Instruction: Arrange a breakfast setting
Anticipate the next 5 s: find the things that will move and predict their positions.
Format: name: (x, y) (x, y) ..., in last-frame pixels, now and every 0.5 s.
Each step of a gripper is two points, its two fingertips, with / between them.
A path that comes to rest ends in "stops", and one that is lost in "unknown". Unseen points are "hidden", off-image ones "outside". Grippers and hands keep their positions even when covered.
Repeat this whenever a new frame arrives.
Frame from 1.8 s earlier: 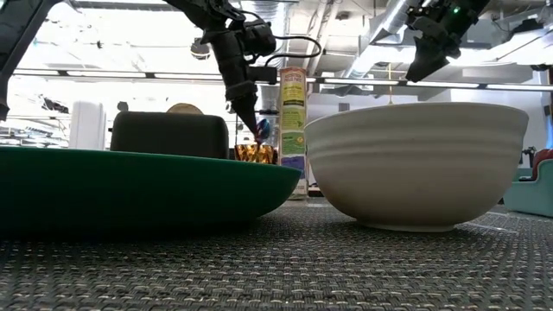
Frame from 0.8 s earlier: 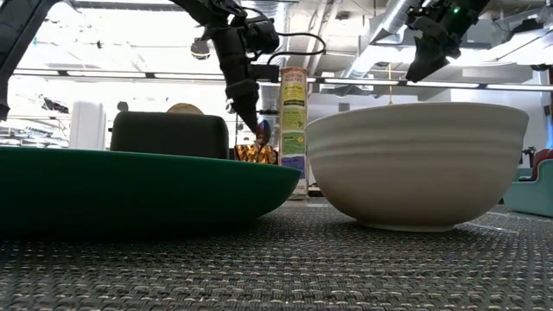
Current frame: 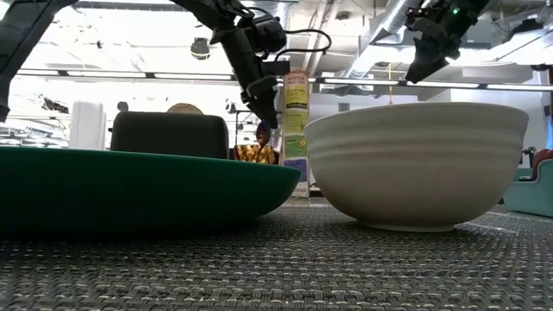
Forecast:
iridescent metal spoon: (255, 156) (255, 156) (248, 157) (243, 152) (245, 124) (254, 79) (270, 35) (304, 0) (309, 0) (320, 0) hidden
robot's left gripper: (269, 131)/(272, 132) (261, 135)/(262, 135) (258, 137)/(258, 137) (252, 122)/(252, 122) (247, 106)/(247, 106) (244, 62)/(244, 62) outside outside outside outside outside
robot's right gripper: (405, 80)/(411, 83) (405, 80)/(411, 83) (405, 80)/(411, 83) (406, 80)/(411, 83) (404, 81)/(410, 84) (394, 74)/(399, 78) outside/(358, 8) outside outside outside outside/(335, 1)

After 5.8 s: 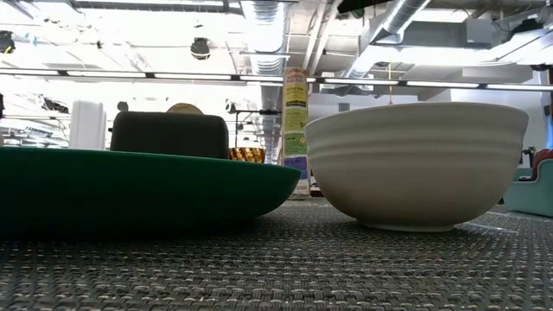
iridescent metal spoon: hidden hidden hidden hidden (324, 0) (325, 0) (324, 0) (324, 0) (323, 0) (321, 13) (313, 35)
robot's left gripper: outside outside outside outside outside outside outside outside outside (301, 6)/(301, 6) (276, 27)/(276, 27)
robot's right gripper: (342, 11)/(342, 10) (359, 13)/(359, 12) (368, 9)/(368, 8) (366, 9)/(366, 8) (366, 10)/(366, 9) (365, 10)/(365, 9) (366, 11)/(366, 10) (366, 12)/(366, 11) (367, 10)/(367, 9) (358, 21)/(358, 3) (345, 33)/(340, 43)

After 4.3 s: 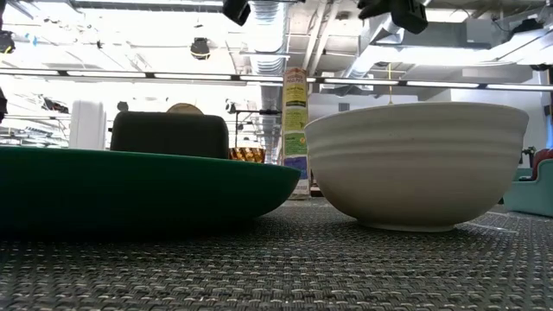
iridescent metal spoon: (322, 0) (318, 33) (302, 39) (289, 43) (291, 37) (296, 35) (299, 42) (353, 55) (421, 68) (485, 91) (523, 137)
robot's left gripper: outside (282, 28)/(282, 27) (255, 37)/(255, 37) (262, 27)/(262, 27) (260, 28)/(260, 28) (266, 26)/(266, 26) (266, 25)/(266, 25) (264, 33)/(266, 17) (274, 18)/outside (277, 4)/outside (276, 5)/outside
robot's right gripper: (363, 16)/(362, 6) (350, 30)/(350, 26) (325, 6)/(322, 24) (287, 11)/(288, 36) (281, 20)/(282, 36) (283, 23)/(284, 36) (286, 37)/(286, 38) (317, 58)/(317, 58) (401, 68)/(401, 69) (473, 80)/(473, 81) (509, 126)/(510, 127)

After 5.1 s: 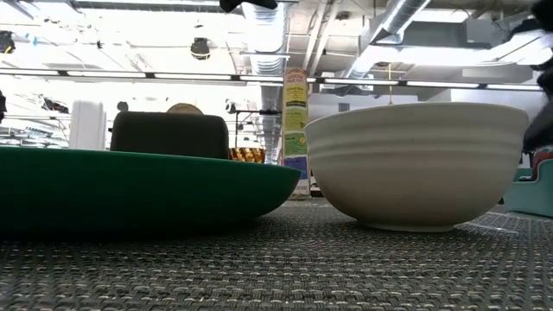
iridescent metal spoon: (523, 151) (515, 180) (509, 209) (505, 220) (517, 220) (517, 220) (517, 220) (517, 220) (516, 220) (497, 219) (491, 219)
white ribbed bowl: (416, 164) (416, 164) (416, 164) (416, 164) (433, 162) (433, 162) (433, 162) (433, 162) (433, 162) (411, 164) (404, 165)
robot's right gripper: (512, 142)/(513, 144) (490, 182)/(491, 184) (483, 213)/(485, 214) (482, 211)/(491, 219) (515, 204)/(526, 213) outside outside outside outside (534, 230)/(534, 230) (507, 140)/(500, 142)

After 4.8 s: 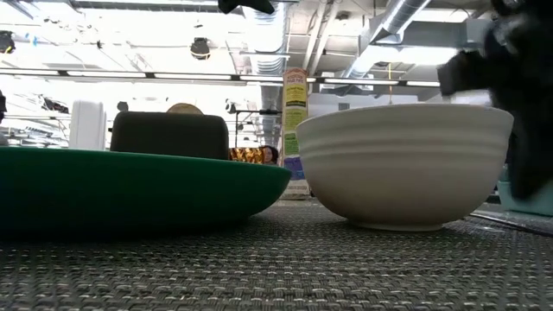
bagel half: (184, 124) (184, 124) (184, 124) (184, 124) (183, 121) (183, 114) (182, 108) (188, 65) (178, 23) (165, 54) (129, 119)
robot's left gripper: (274, 10)/outside outside (212, 44)/(215, 38) (198, 90)/(196, 88) (190, 113)/(187, 114) (185, 111)/(183, 113) (181, 99)/(181, 99) (179, 54)/(179, 54) (166, 19)/(166, 19) (157, 37)/(157, 37) (122, 110)/(122, 110)
robot's right gripper: (522, 201)/(519, 200) (431, 58)/(431, 71) (374, 23)/(378, 37) (379, 20)/(383, 37) (378, 20)/(384, 37) (378, 20)/(384, 37) (377, 22)/(383, 39) (375, 26)/(382, 42) stops

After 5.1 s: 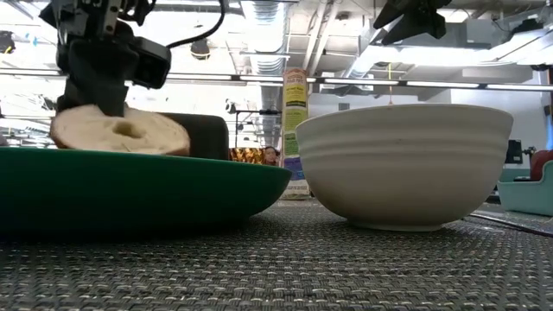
bagel half: (120, 134) (112, 162) hidden hidden hidden hidden hidden hidden hidden hidden hidden
robot's left gripper: (117, 122)/(117, 121) (114, 160)/(114, 159) (127, 170)/(130, 158) (117, 167)/(125, 141) outside outside outside outside (125, 31)/(104, 6) (132, 70)/(116, 50) (136, 72)/(122, 53)
robot's right gripper: (377, 27)/(383, 43) (380, 29)/(386, 45) (382, 32)/(388, 47) (381, 24)/(386, 41) outside outside outside/(466, 6) (462, 19)/(452, 42) (443, 65)/(434, 86) (437, 77)/(432, 91) (437, 78)/(432, 91)

